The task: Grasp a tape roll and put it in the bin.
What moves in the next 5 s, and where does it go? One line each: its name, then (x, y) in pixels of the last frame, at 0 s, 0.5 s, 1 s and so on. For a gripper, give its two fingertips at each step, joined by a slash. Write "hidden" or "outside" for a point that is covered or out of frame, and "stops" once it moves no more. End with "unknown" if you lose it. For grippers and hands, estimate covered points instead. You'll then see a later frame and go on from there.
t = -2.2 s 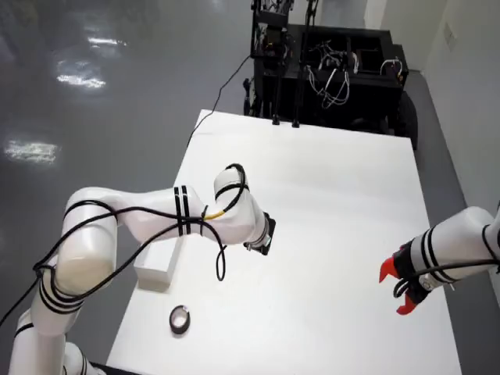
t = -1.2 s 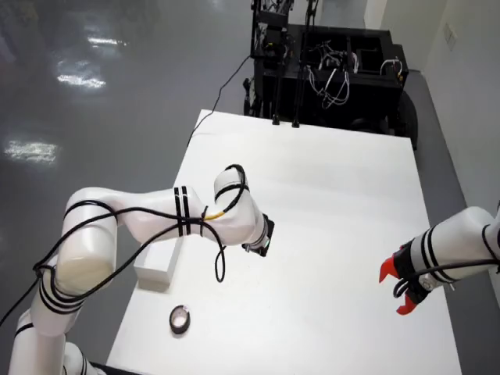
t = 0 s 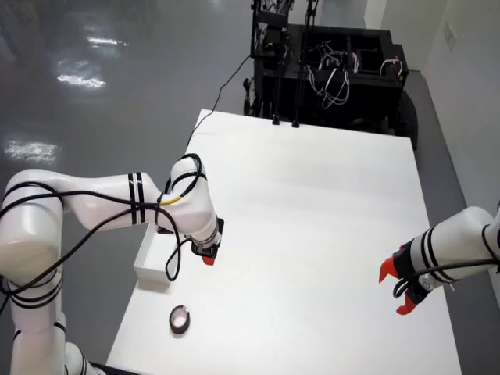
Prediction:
black tape roll: (180, 320) (180, 320) (180, 320) (180, 320) (180, 320) (180, 320) (180, 320) (180, 320) (180, 318) (177, 303) (172, 279)
gripper: (215, 245)/(211, 263) (199, 265)/(197, 285) (191, 287)/(191, 308) (182, 306)/(185, 329) (177, 307)/(181, 328) (179, 306)/(183, 327) (181, 310)/(186, 331) (183, 313)/(187, 334) (185, 322)/(187, 331) (186, 326)/(186, 327) (185, 308)/(185, 308)

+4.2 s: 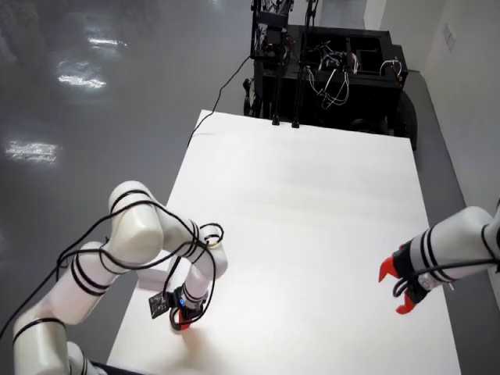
black tape roll: (180, 317) (175, 293) (170, 270) (166, 251) (164, 255) (163, 259) (163, 261) (165, 261) (166, 262) hidden hidden
gripper: (186, 326)/(186, 327) (186, 321)/(186, 322) (183, 290)/(183, 290) (169, 249)/(169, 250) (155, 224)/(155, 225) (153, 212)/(156, 224) (165, 216)/(166, 225) (188, 231)/(188, 231) (213, 259)/(213, 259) (230, 286)/(230, 286) (231, 292)/(231, 293)

